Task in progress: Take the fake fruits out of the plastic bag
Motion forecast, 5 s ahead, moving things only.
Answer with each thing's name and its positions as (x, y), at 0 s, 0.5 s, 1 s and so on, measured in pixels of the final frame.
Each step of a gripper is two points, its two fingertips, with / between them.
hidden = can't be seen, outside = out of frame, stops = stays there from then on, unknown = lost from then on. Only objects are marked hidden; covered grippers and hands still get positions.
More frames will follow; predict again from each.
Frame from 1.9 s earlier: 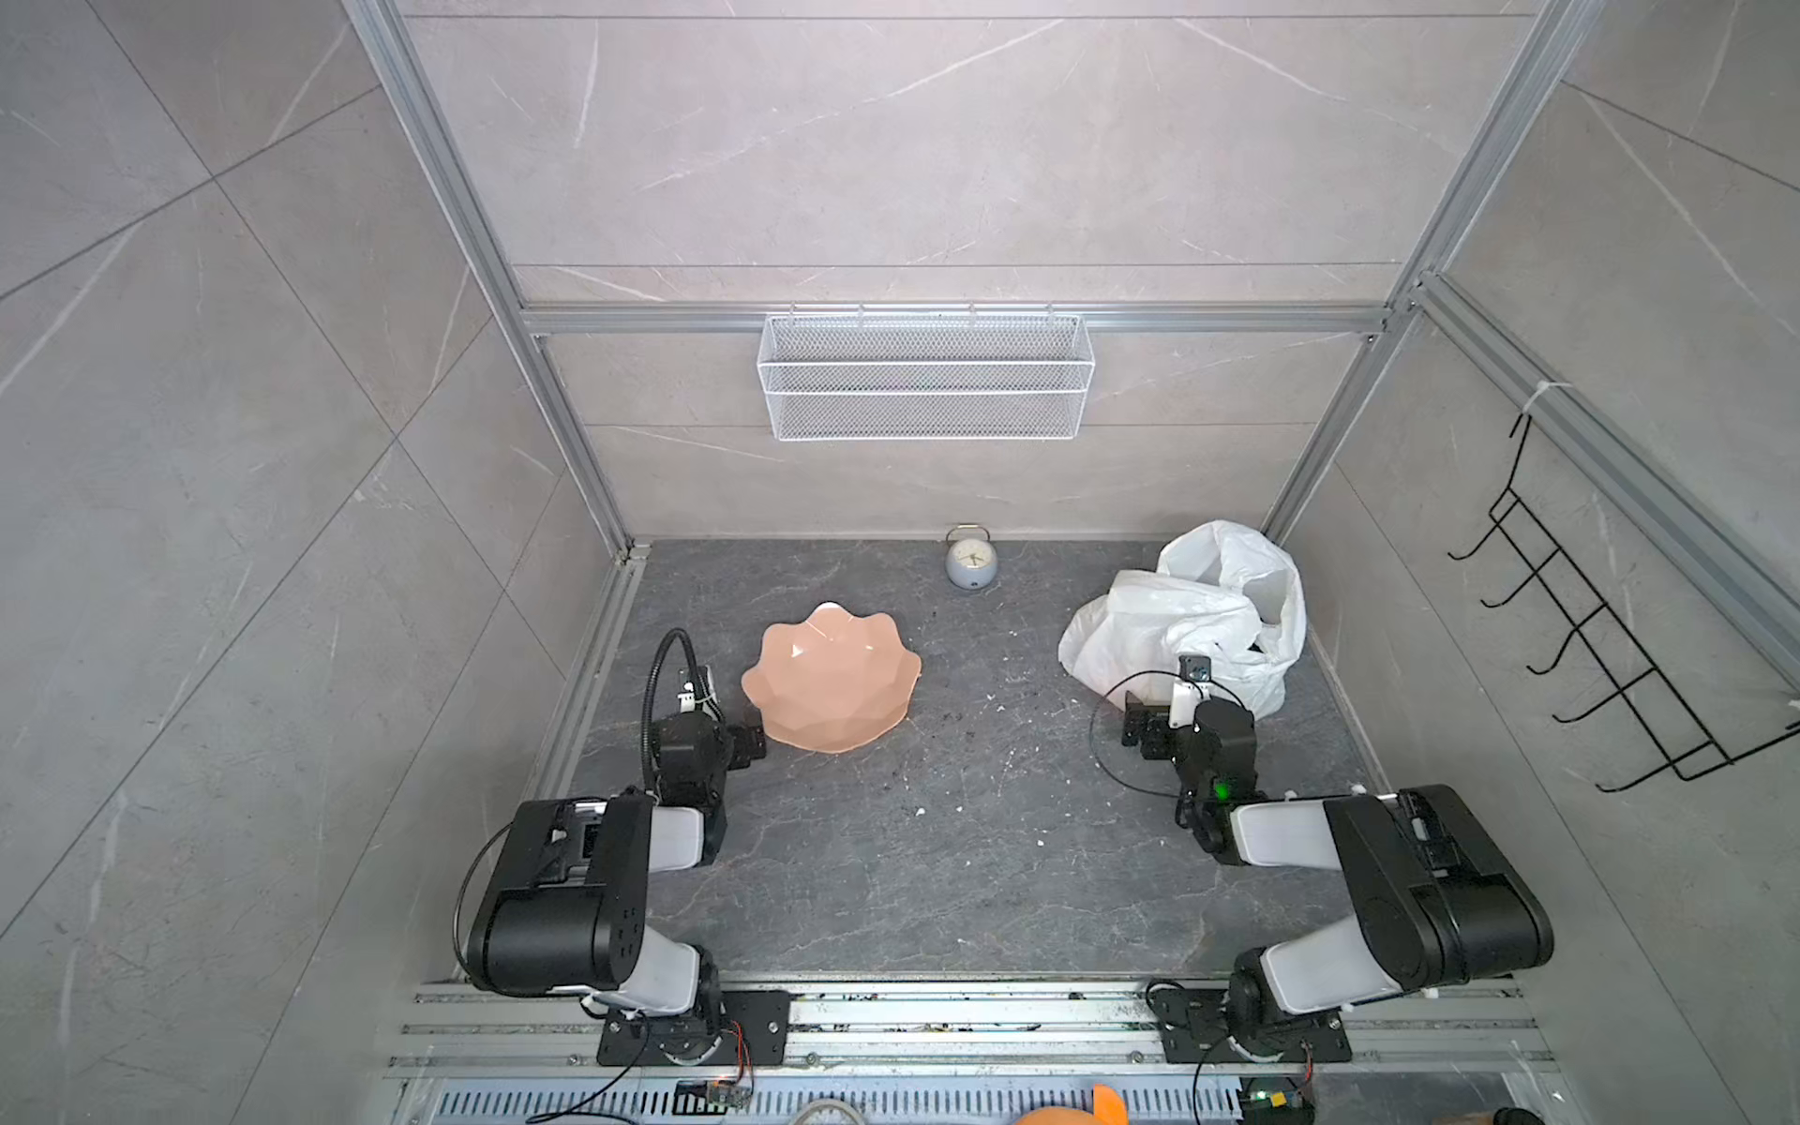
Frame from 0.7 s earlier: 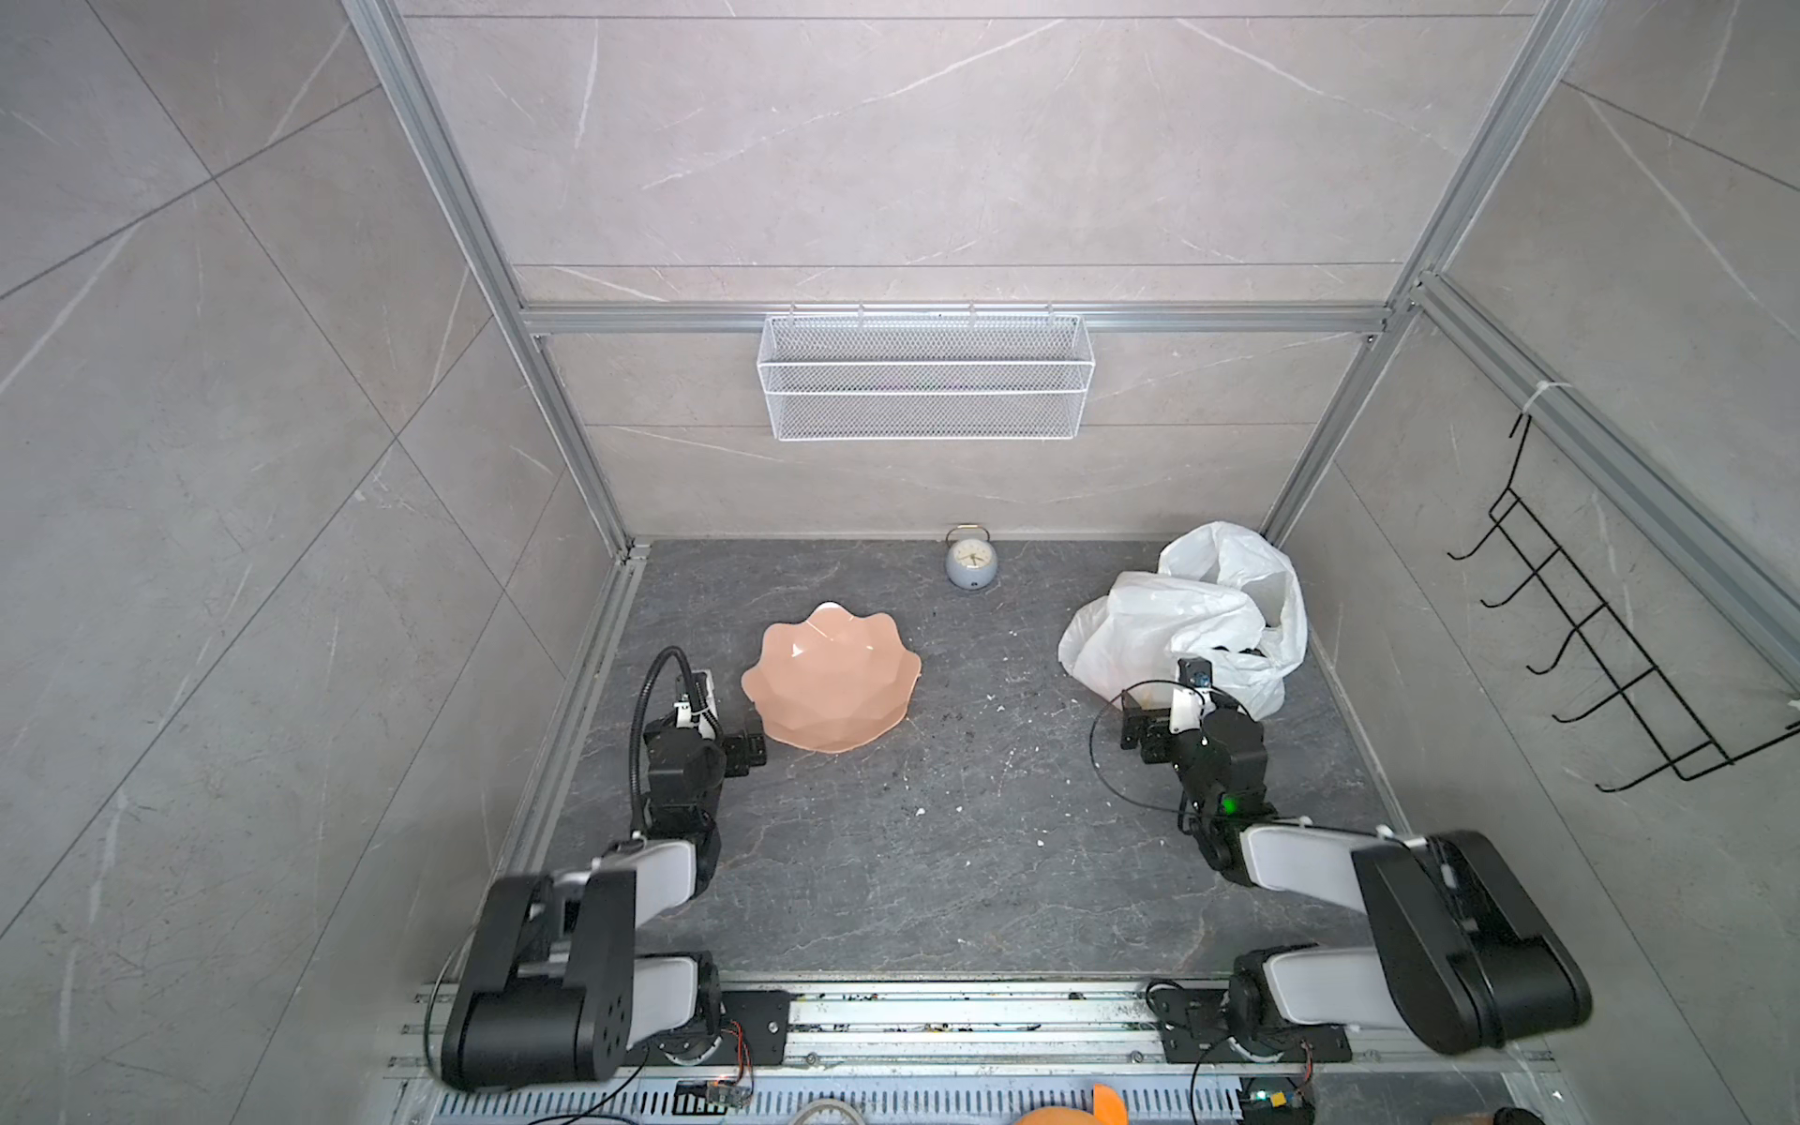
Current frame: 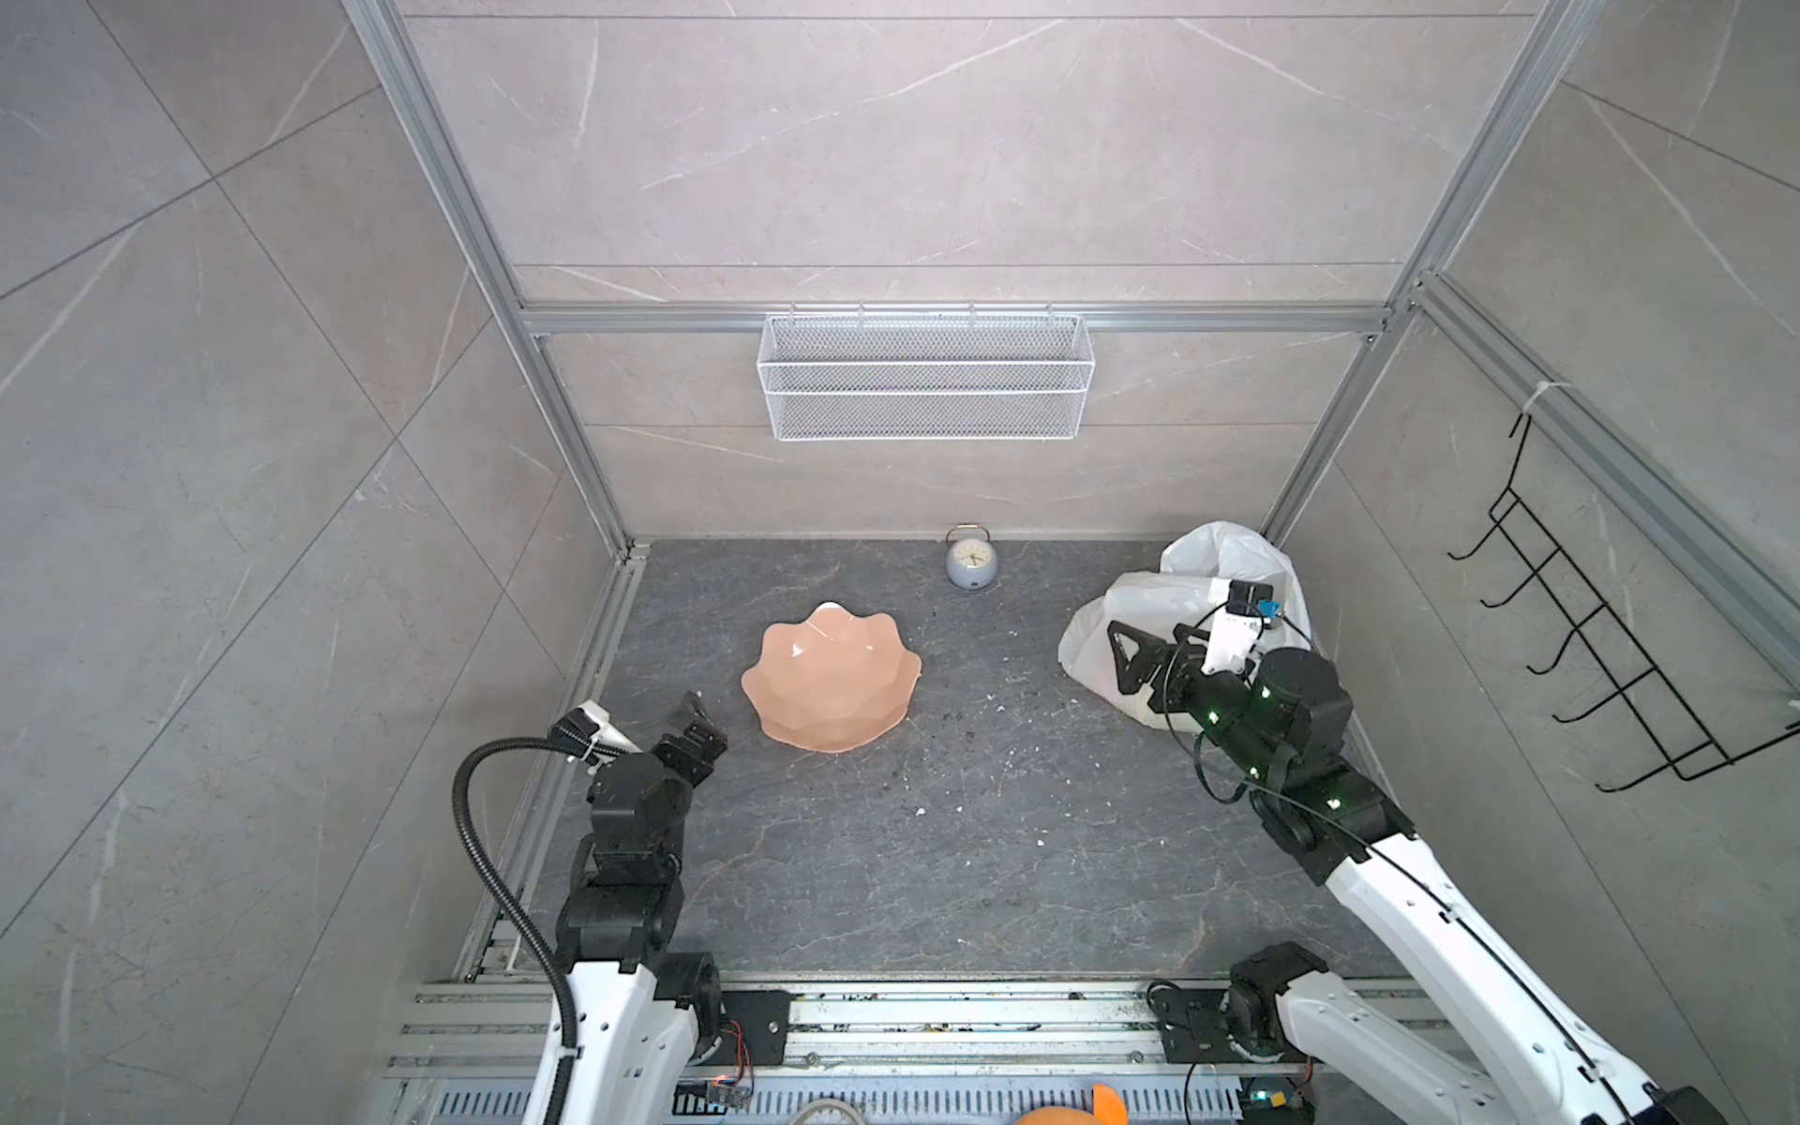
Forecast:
pink scalloped bowl: (832, 678) (832, 678) (832, 677) (829, 676) (875, 699) (985, 760) (1056, 804) (1070, 812) stops
robot's left gripper: (640, 741)/(694, 695) (670, 752)/(725, 714) (663, 760)/(719, 723) (662, 763)/(718, 726) (666, 766)/(722, 728) (670, 766)/(725, 728) (701, 742)/(755, 706) (840, 661)/(904, 651) (1033, 585)/(1099, 599) (1176, 600)/(1237, 634) (1192, 619)/(1202, 624)
robot's right gripper: (1109, 626)/(1172, 627) (960, 675)/(1013, 682) (903, 673)/(941, 681) (895, 673)/(912, 677) (923, 683)/(924, 683) (1085, 765)/(1086, 765) (1136, 827)/(1139, 829) (1143, 840)/(1177, 859) (1221, 775)/(1280, 817) (1333, 773)/(1397, 827) (1326, 781)/(1392, 832)

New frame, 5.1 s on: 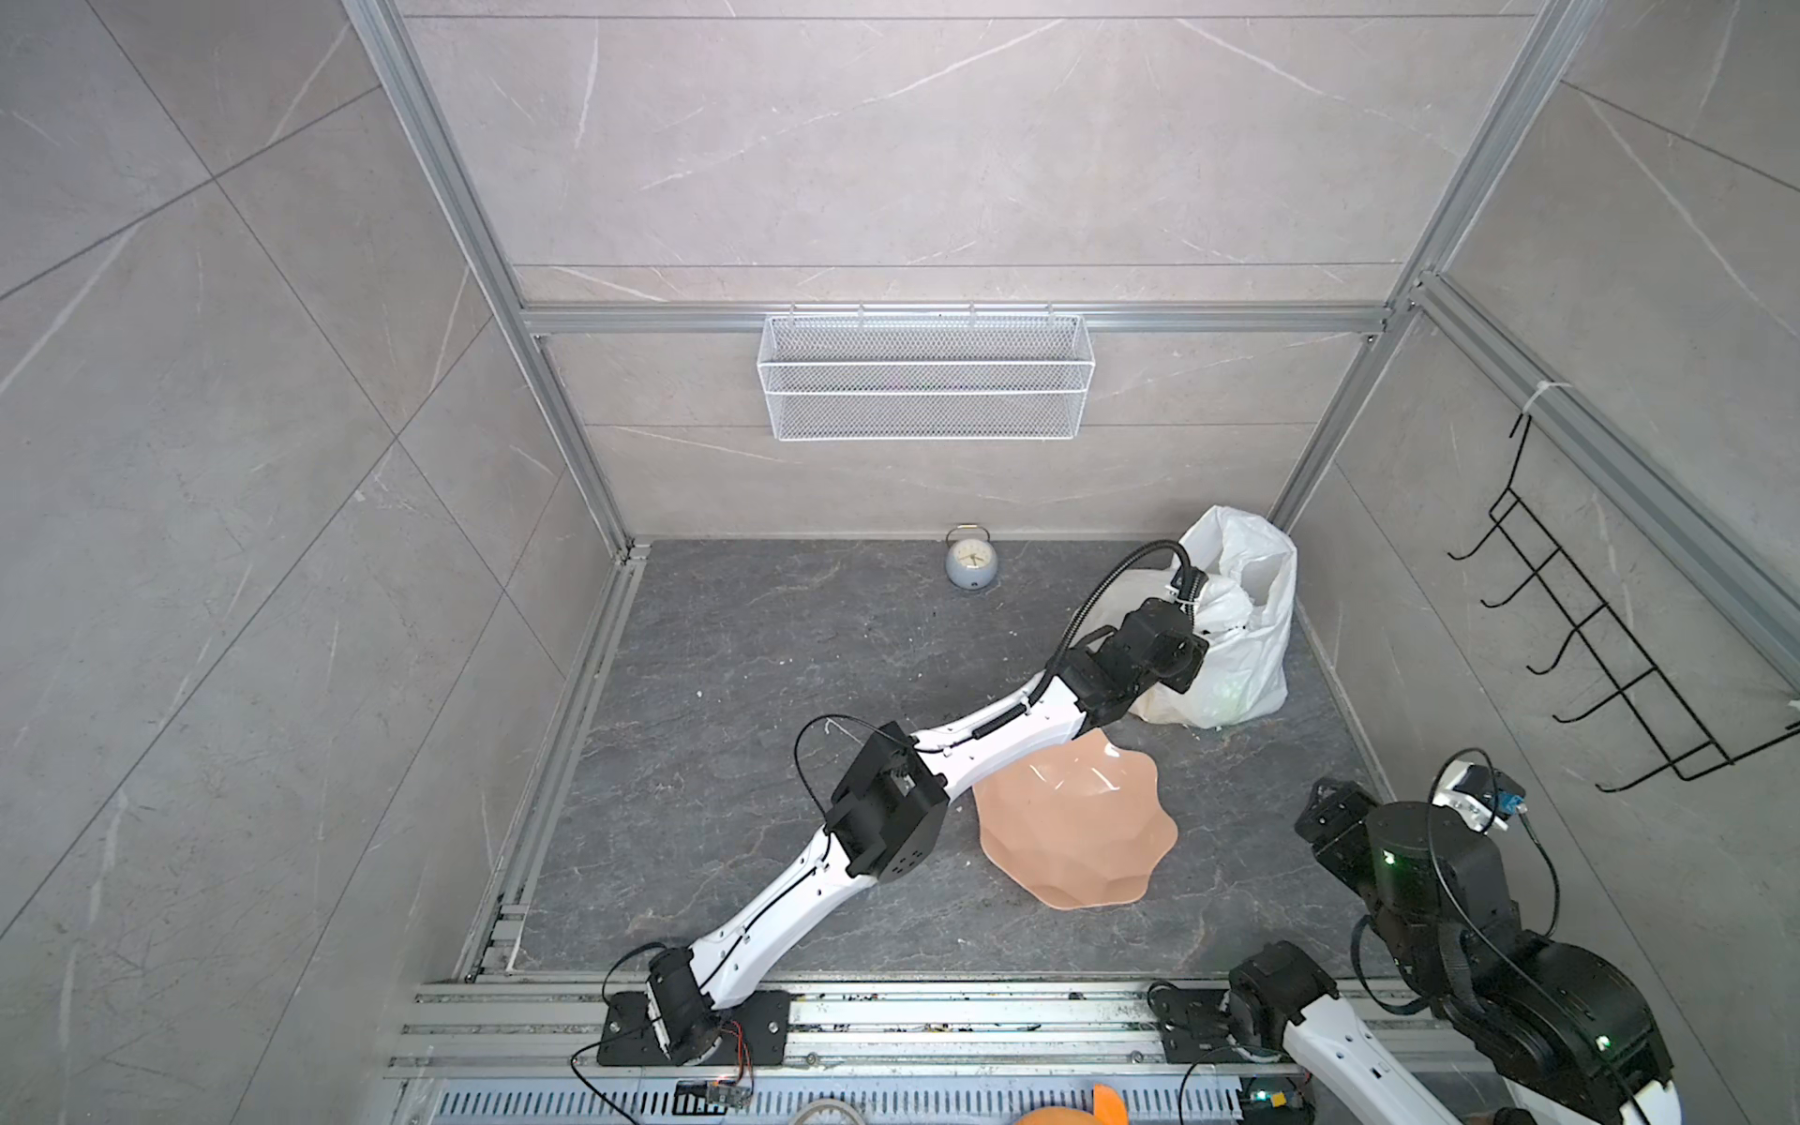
white plastic bag: (1204, 624) (1178, 613) (1110, 622) (1028, 631) (927, 645) (879, 668) (867, 692) (856, 717) (849, 723) stops
robot's left gripper: (1190, 609)/(1190, 609) (1089, 564)/(1089, 564) (1014, 566)/(1015, 566) (913, 594)/(913, 594) (811, 602)/(811, 602) (773, 660)/(773, 660) (844, 720)/(846, 720) (817, 786)/(822, 786) (804, 799)/(817, 796) (755, 768)/(822, 753) (763, 695)/(839, 679)
robot's right gripper: (1319, 781)/(1385, 831) (1301, 782)/(1366, 829) (1278, 779)/(1343, 824) (1237, 762)/(1302, 798) (1181, 739)/(1242, 765) (1023, 660)/(1077, 662) (911, 610)/(964, 606) (882, 694)/(931, 677) (847, 706)/(891, 695) (885, 743)/(929, 734) (886, 744)/(929, 738)

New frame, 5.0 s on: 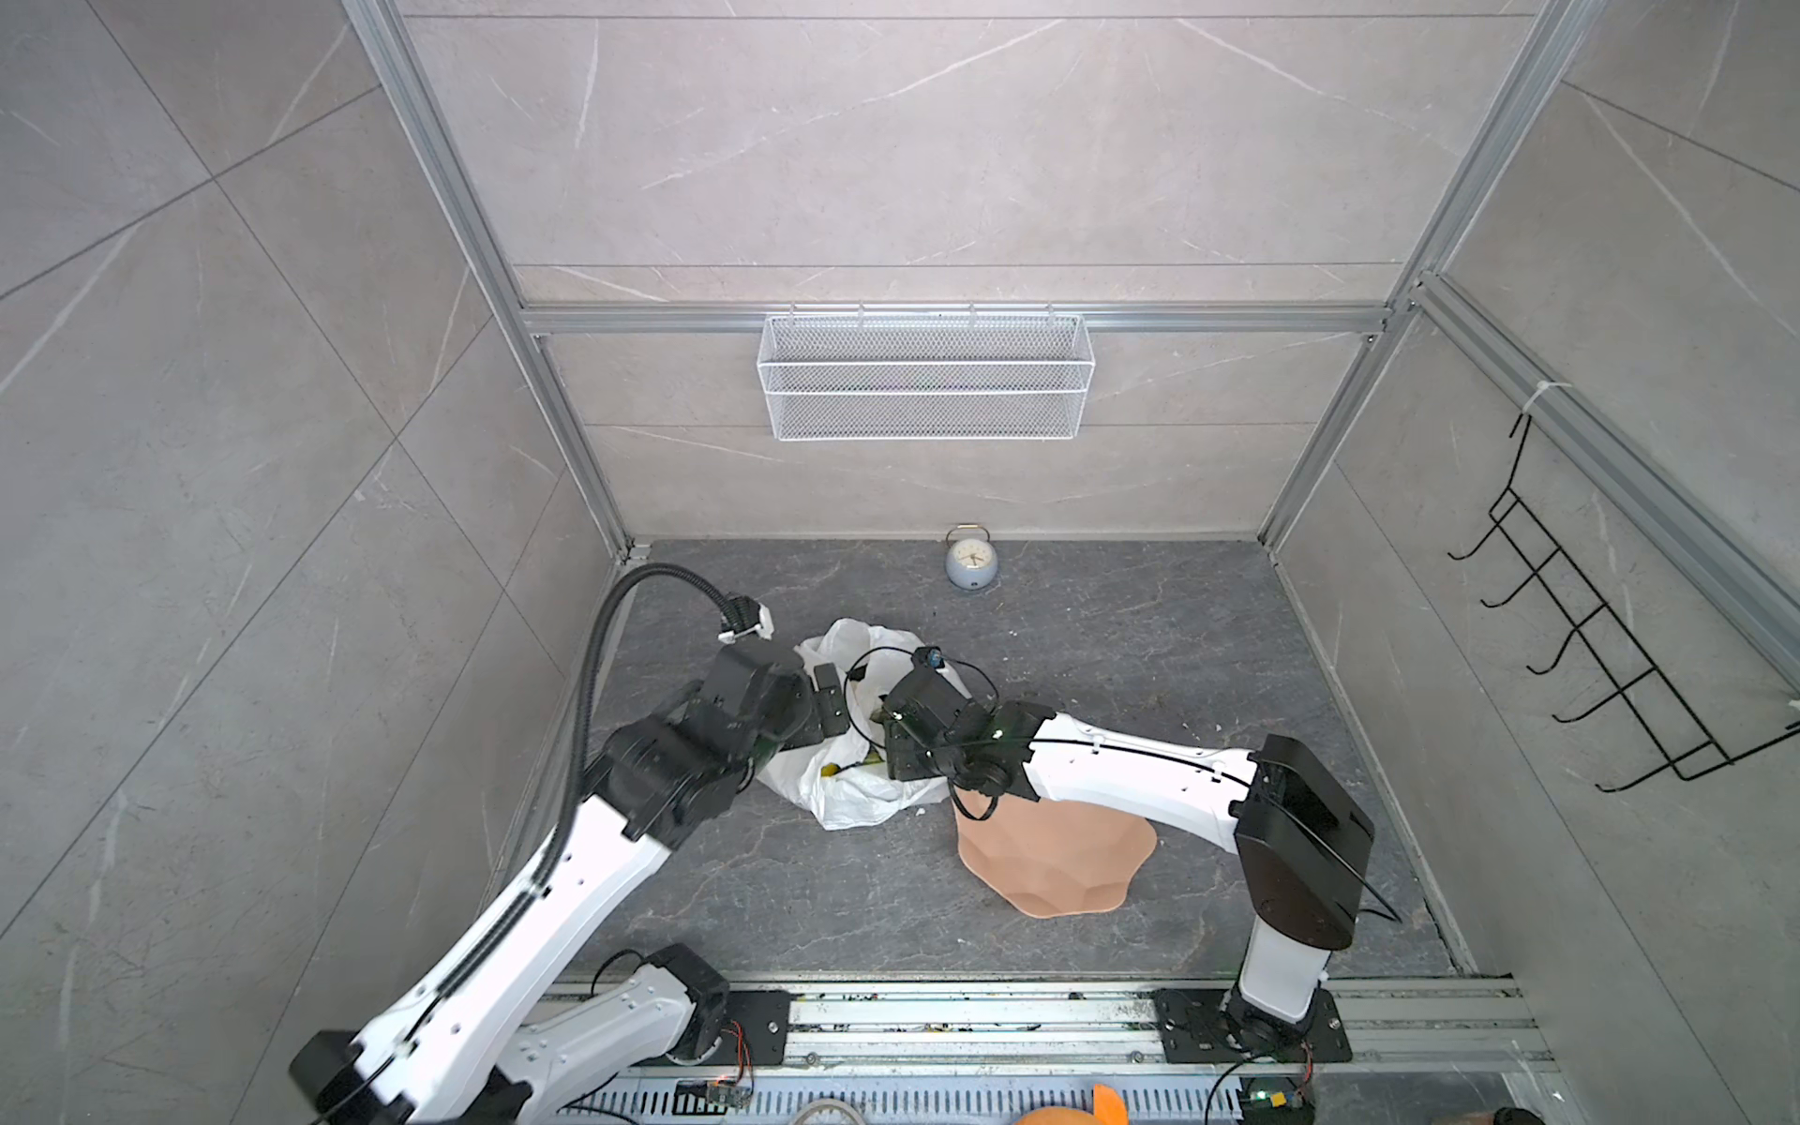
white plastic bag: (849, 731) (849, 733) (847, 734) (841, 751) stops
green fake fruit: (869, 757) (864, 760) (861, 762) hidden hidden hidden (852, 782) (846, 788) (835, 799) (835, 799) (849, 787)
robot's left gripper: (763, 695)/(839, 679) (818, 714)/(879, 706) (792, 756)/(793, 756) (779, 802)/(779, 802) (779, 802)/(779, 802) (764, 802)/(764, 802) (750, 805)/(750, 804) (745, 810)/(745, 810) stops
robot's right gripper: (886, 744)/(929, 738) (890, 741)/(933, 736) (908, 749)/(952, 743) (817, 753)/(859, 736) (815, 754)/(852, 744) (830, 755)/(867, 749) (832, 732)/(874, 725) (802, 779)/(851, 762) (780, 773)/(831, 750) (787, 769)/(822, 751) (805, 747)/(843, 728)

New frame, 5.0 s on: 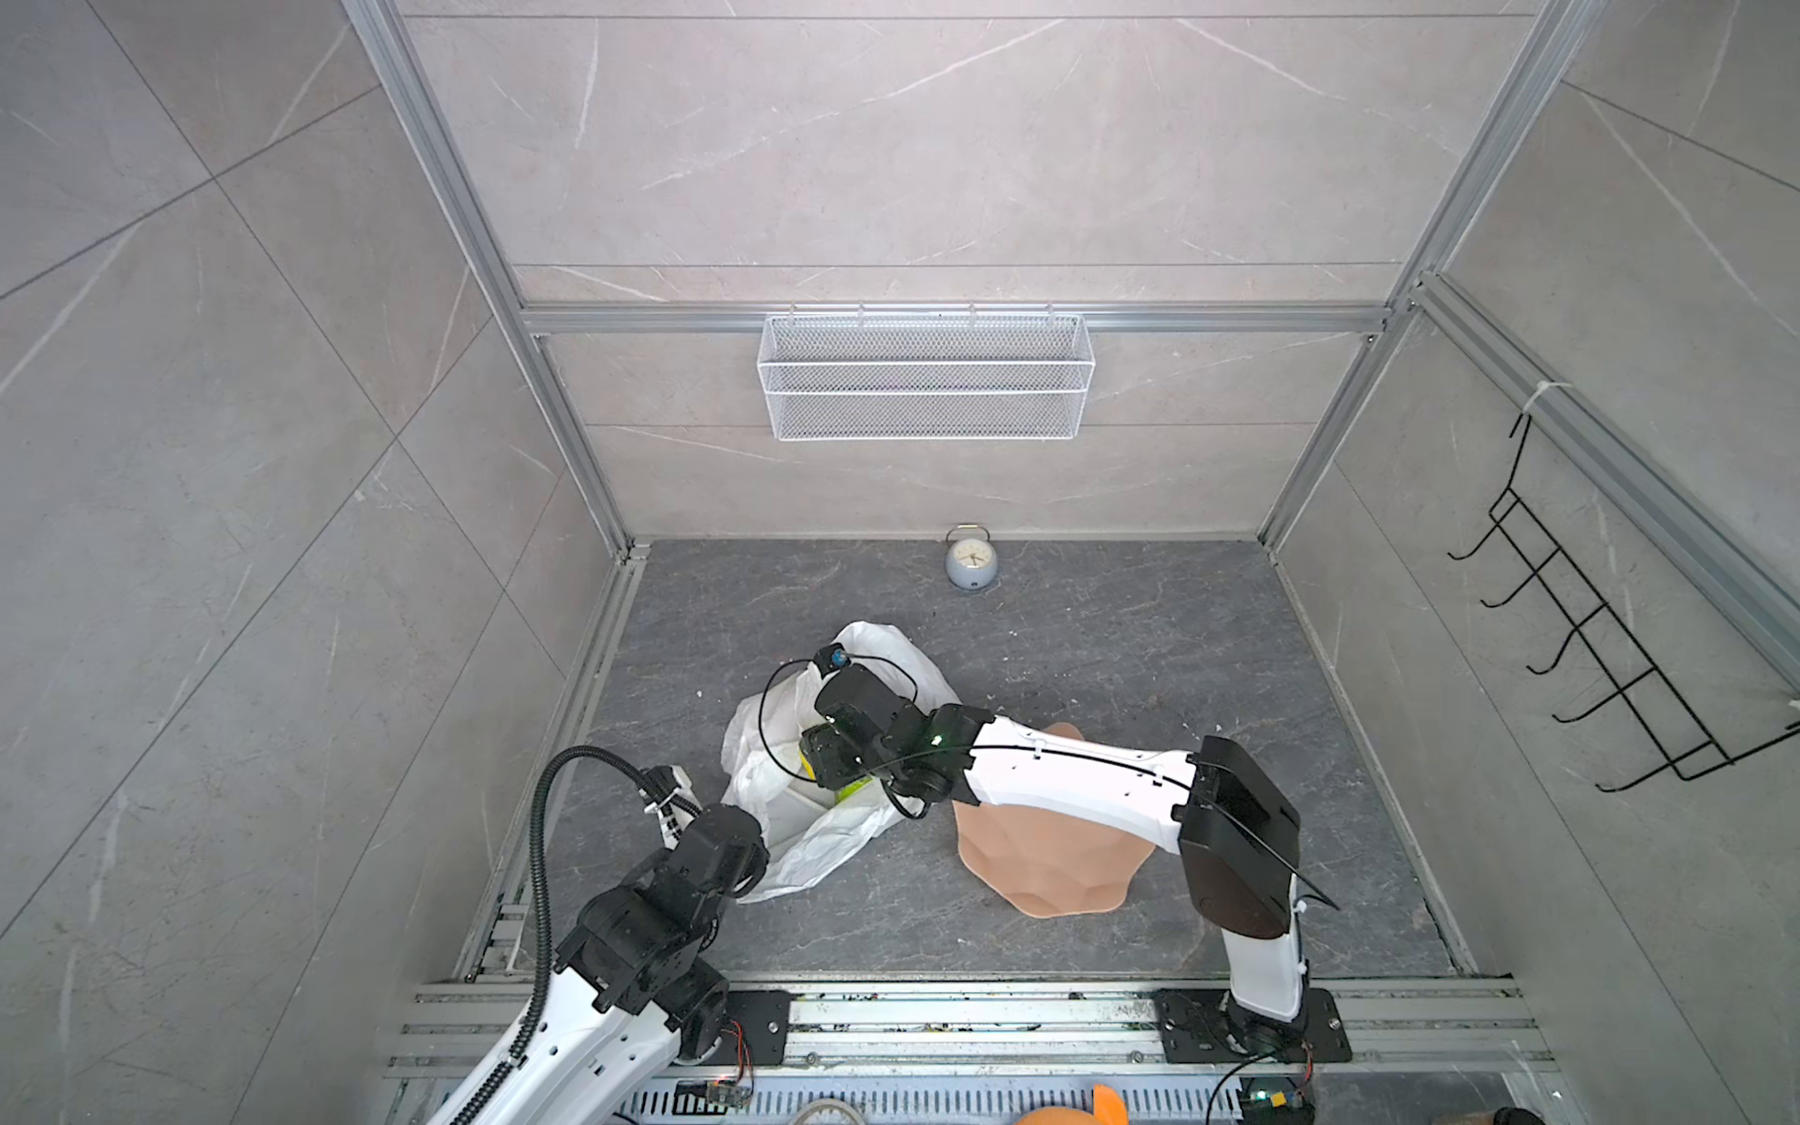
yellow fake lemon: (816, 762) (873, 745) (971, 743) hidden hidden hidden hidden (1043, 804) (1043, 804) (1043, 804) hidden
robot's left gripper: (738, 820)/(738, 820) (738, 819)/(739, 819) (738, 819)/(738, 819) (738, 818)/(738, 817) (738, 817)/(738, 817) (738, 817)/(738, 817) (738, 806)/(738, 806) (744, 792)/(744, 792) (726, 798)/(726, 798) (704, 807)/(738, 787) (742, 709)/(815, 694)
robot's right gripper: (803, 747)/(841, 728) (836, 747)/(875, 727) (955, 729)/(997, 714) (1032, 761)/(1074, 755) (1019, 774)/(1059, 770) (1013, 780)/(1062, 775) (1010, 769)/(1068, 763) (871, 741)/(924, 720) (794, 774)/(833, 758) (836, 780)/(873, 767) (862, 782)/(899, 771)

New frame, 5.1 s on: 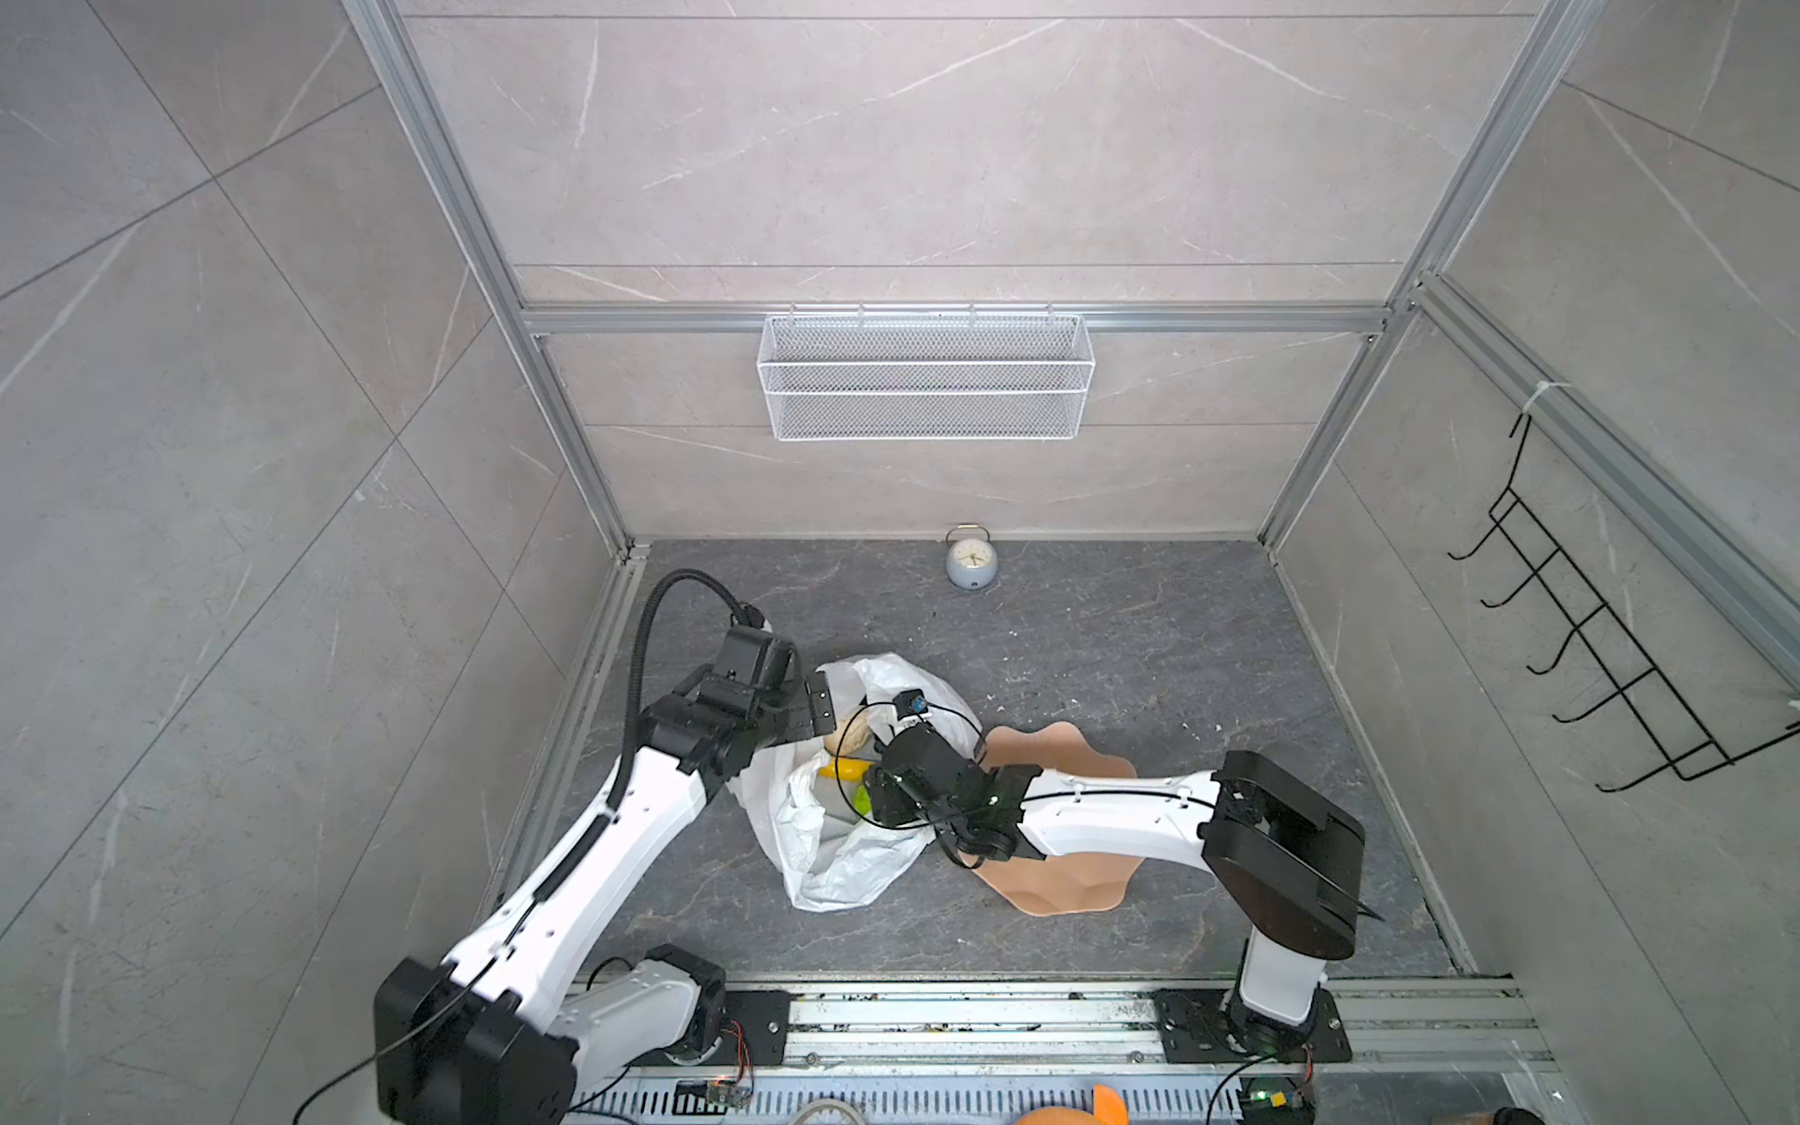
white plastic bag: (849, 776) (848, 773) (847, 773) (843, 783) (835, 785) (835, 787) (834, 799) (838, 808) (847, 813) (849, 813) (863, 804)
beige fake pear: (847, 737) (847, 735) (850, 739) (842, 755) (810, 765) (810, 771) (805, 774) (805, 776) (807, 776) (810, 776) (821, 787)
long orange-yellow fake fruit: (847, 771) (850, 771) (863, 777) (864, 789) (838, 793) (835, 802) (839, 795) (835, 799) (830, 804) (824, 816) (844, 802)
robot's left gripper: (756, 707)/(826, 693) (789, 697)/(843, 690) (793, 686)/(794, 685) (737, 718)/(737, 718) (758, 758)/(758, 758) (776, 787)/(777, 787) (764, 783)/(765, 783) (763, 796)/(764, 796) (783, 803)/(783, 803) (777, 810)/(777, 810) (784, 822)/(784, 822)
robot's right gripper: (864, 778)/(901, 768) (866, 778)/(904, 768) (864, 764)/(903, 755) (839, 690)/(877, 681) (825, 757)/(863, 738) (844, 765)/(882, 742) (853, 870)/(883, 838) (877, 851)/(910, 821) (838, 775)/(873, 757) (833, 799)/(867, 787) (855, 772)/(899, 763)

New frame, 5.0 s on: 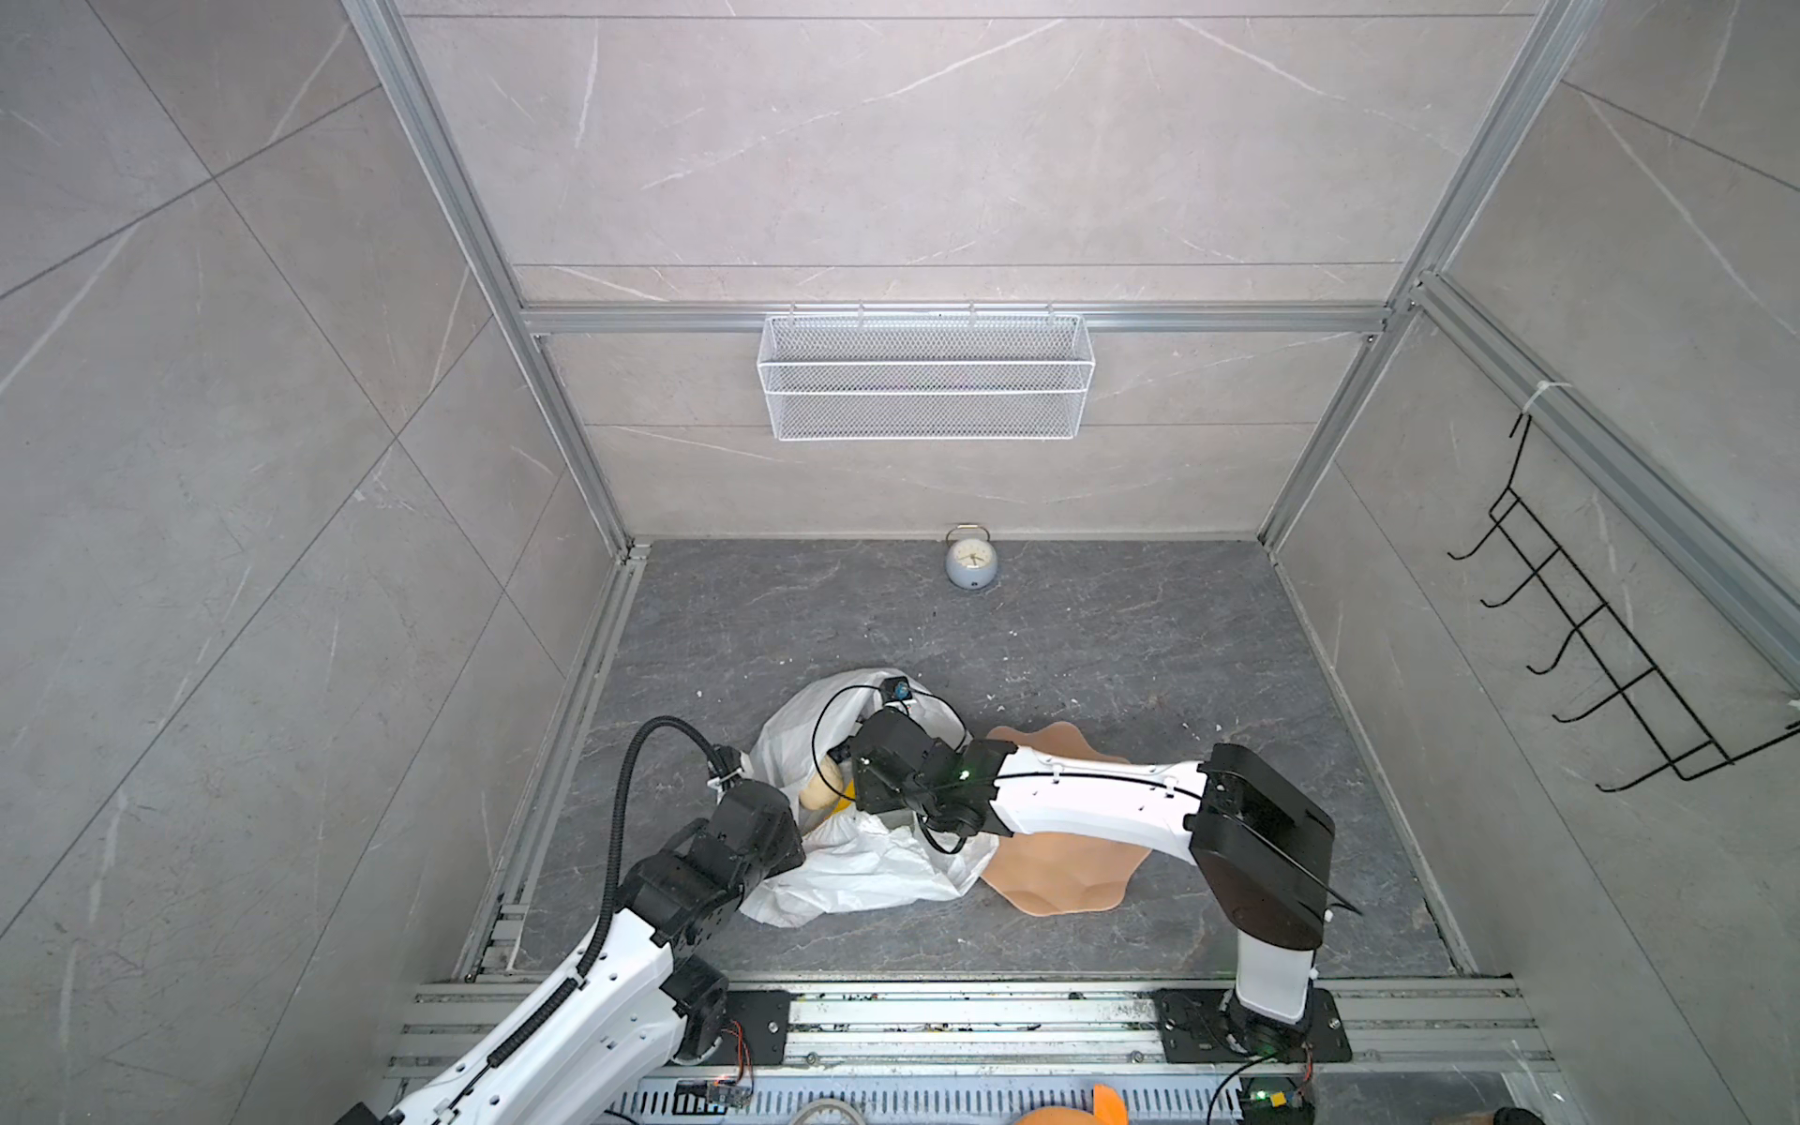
pink scalloped bowl: (1055, 818) (1057, 818) (1077, 821) (1080, 824) stops
long orange-yellow fake fruit: (844, 802) (858, 796) hidden hidden (880, 802) (869, 813) (869, 810) (869, 810) (869, 810) hidden hidden
robot's right gripper: (855, 772)/(899, 763) (873, 767)/(921, 760) (885, 775)/(930, 768) (856, 784)/(904, 765) (909, 783)/(953, 768) (881, 786)/(922, 770) (909, 781)/(953, 767) (923, 787)/(970, 772) (918, 783)/(951, 772) (898, 794)/(939, 777) (915, 807)/(957, 789)

